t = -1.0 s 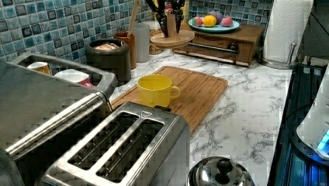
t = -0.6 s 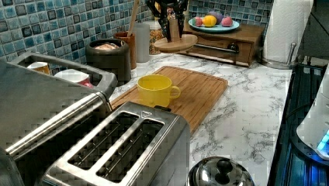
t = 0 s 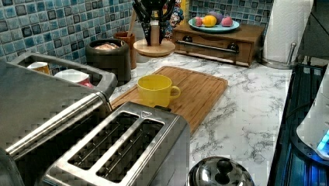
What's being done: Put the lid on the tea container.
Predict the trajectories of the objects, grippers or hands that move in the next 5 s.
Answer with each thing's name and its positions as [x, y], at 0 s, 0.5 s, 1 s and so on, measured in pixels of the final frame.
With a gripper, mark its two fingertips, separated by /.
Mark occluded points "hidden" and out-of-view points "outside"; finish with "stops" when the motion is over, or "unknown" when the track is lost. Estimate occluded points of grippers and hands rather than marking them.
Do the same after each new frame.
round wooden lid with knob: [154, 45] [153, 42] [148, 34] [131, 24] [115, 13] [105, 16] [107, 36] [108, 39] [105, 41] stops
black robot gripper: [149, 45]/[160, 43] [148, 43]/[159, 41] [142, 34]/[154, 32] [126, 24]/[138, 22] [110, 13]/[122, 12] [101, 16]/[112, 15] [102, 37]/[113, 35] [102, 39]/[115, 37] [98, 36]/[123, 32] [92, 23]/[118, 21] [85, 9]/[112, 10]

